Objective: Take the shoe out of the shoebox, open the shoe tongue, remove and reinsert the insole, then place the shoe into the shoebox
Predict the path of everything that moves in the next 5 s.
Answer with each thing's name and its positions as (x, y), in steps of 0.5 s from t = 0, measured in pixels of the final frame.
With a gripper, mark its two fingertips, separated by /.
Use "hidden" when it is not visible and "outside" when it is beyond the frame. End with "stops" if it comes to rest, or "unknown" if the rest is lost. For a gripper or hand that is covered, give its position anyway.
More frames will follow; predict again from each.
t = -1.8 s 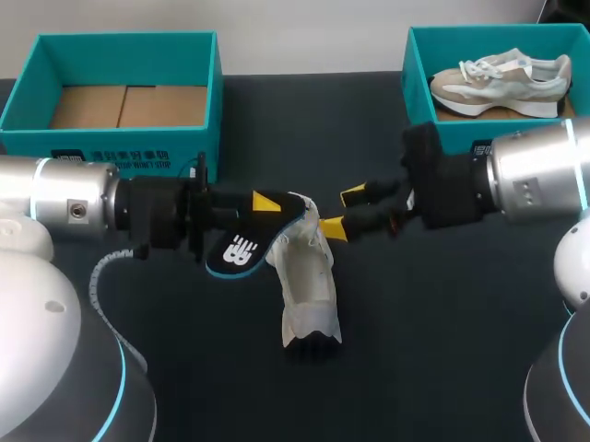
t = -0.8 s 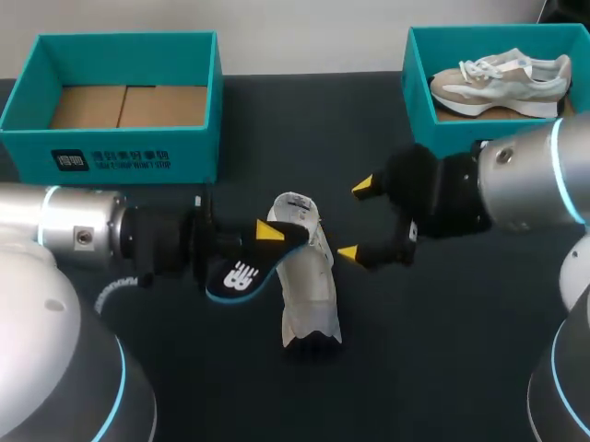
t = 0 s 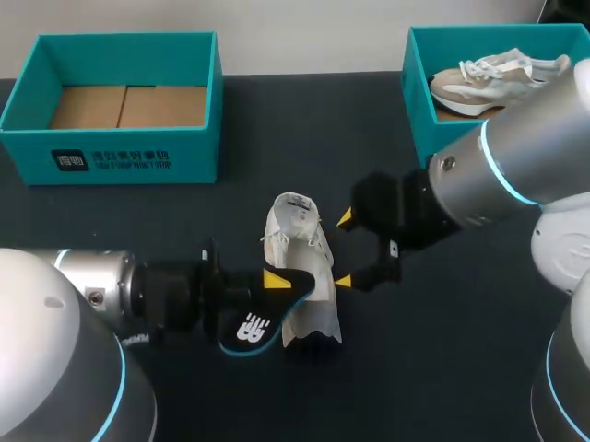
black insole with blue edge: (266, 308) (276, 314) (273, 319) (275, 319) (290, 313) (301, 308) (305, 301) (304, 293) (304, 284) (305, 282) (309, 284)
robot's left gripper: (290, 291)/(290, 295) (295, 296)/(295, 299) (291, 298)/(291, 302) (294, 298)/(294, 301) (309, 294)/(309, 297) (318, 294)/(318, 298) (321, 292)/(321, 295) (315, 290)/(315, 293) (313, 283)/(313, 286) (310, 270)/(312, 282) (310, 266)/(312, 282)
robot's right gripper: (341, 287)/(342, 236) (343, 296)/(340, 245) (351, 300)/(344, 250) (358, 297)/(350, 248) stops

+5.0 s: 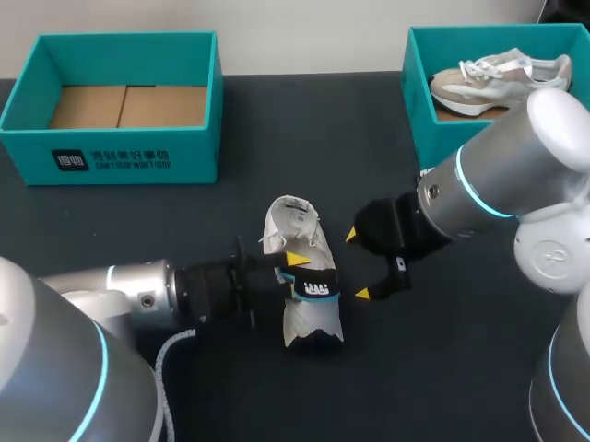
black insole with blue edge: (309, 284) (311, 279) (304, 268) stops
robot's left gripper: (310, 266)/(312, 282) (312, 284)/(312, 288) (303, 276)/(303, 279) (308, 277)/(309, 281) (313, 265)/(315, 286) (315, 289)/(315, 291) (308, 280)/(308, 283) (310, 273)/(310, 289) (315, 293)/(315, 295) (306, 287)/(305, 290) (312, 279)/(311, 295)

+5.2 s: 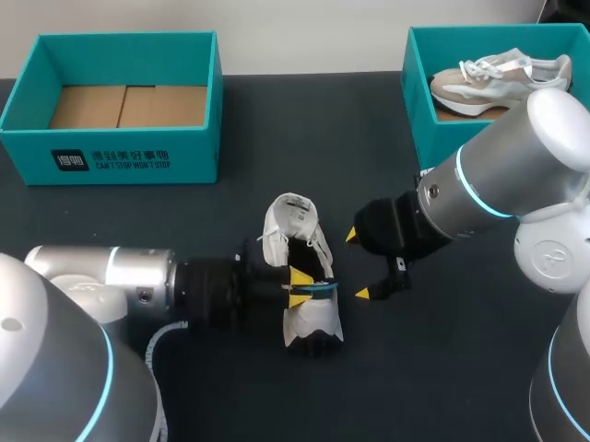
robot's left gripper: (312, 285)/(312, 297) (313, 296)/(313, 298) (311, 291)/(310, 299) (307, 278)/(305, 300) (304, 298)/(303, 300) (301, 299)/(301, 300) (303, 282)/(300, 305) (293, 268)/(287, 301) (294, 241)/(268, 288) (295, 235)/(257, 276) (296, 234)/(258, 274)
robot's right gripper: (360, 297)/(352, 249) (360, 297)/(352, 249) (360, 297)/(352, 249) (360, 297)/(352, 249) (360, 297)/(352, 249) (360, 297)/(352, 249) (360, 297)/(352, 249) (360, 297)/(352, 249) (360, 297)/(352, 249) (375, 289)/(367, 242) (409, 273)/(397, 226)

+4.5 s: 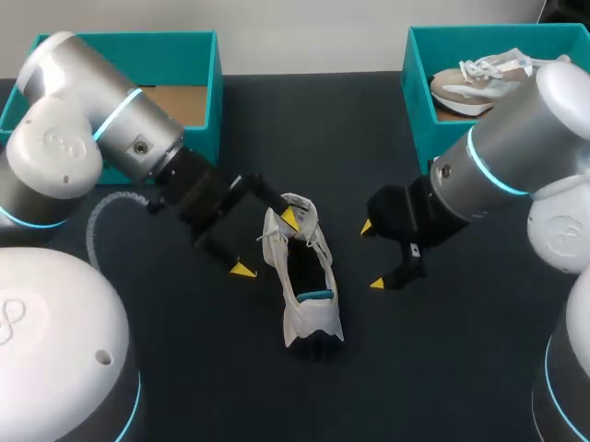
robot's left gripper: (295, 235)/(257, 276) (296, 234)/(258, 274) (291, 233)/(248, 268) (293, 241)/(271, 249) (294, 259)/(293, 259) (308, 290)/(308, 290) (316, 296)/(315, 296) (315, 309)/(314, 309) (315, 321)/(314, 321) (321, 309)/(321, 309) (318, 319)/(318, 319)
robot's right gripper: (375, 289)/(367, 242) (409, 273)/(397, 226) (422, 254)/(410, 206) stops

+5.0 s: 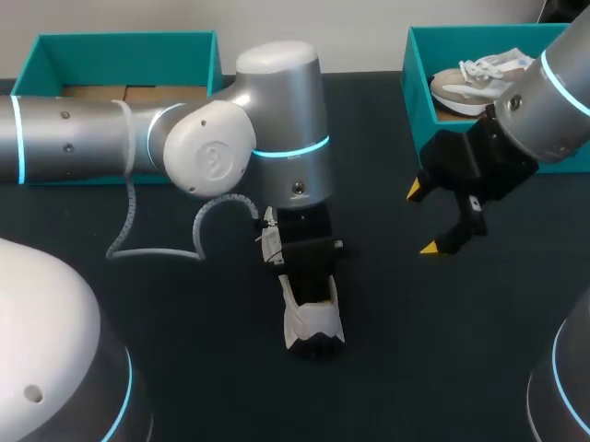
robot's left gripper: (318, 319)/(318, 319) (318, 332)/(317, 332) (314, 321)/(314, 321) (311, 311)/(310, 312) (311, 303)/(310, 303) (307, 308)/(307, 308) (317, 309)/(317, 309) (319, 324)/(318, 324) (314, 307)/(313, 307) (315, 295)/(314, 295) (305, 268)/(297, 270)

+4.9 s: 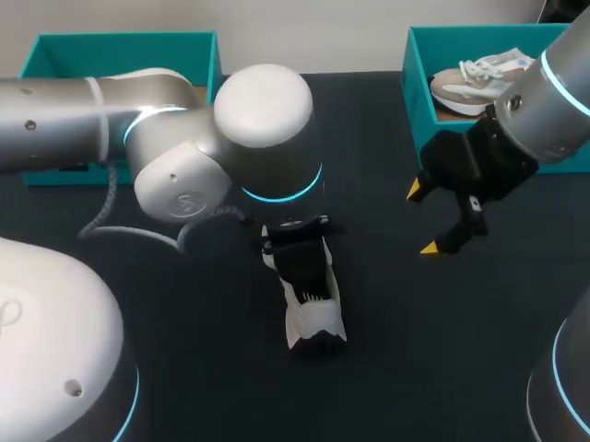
robot's left gripper: (305, 268)/(304, 268) (318, 265)/(281, 272) (320, 262)/(269, 268) (312, 240)/(261, 243) (311, 207)/(260, 214) (301, 210)/(271, 215) (306, 225)/(288, 227) (307, 241)/(295, 242) (303, 256)/(298, 256) (299, 265)/(295, 265) (303, 262)/(291, 264)

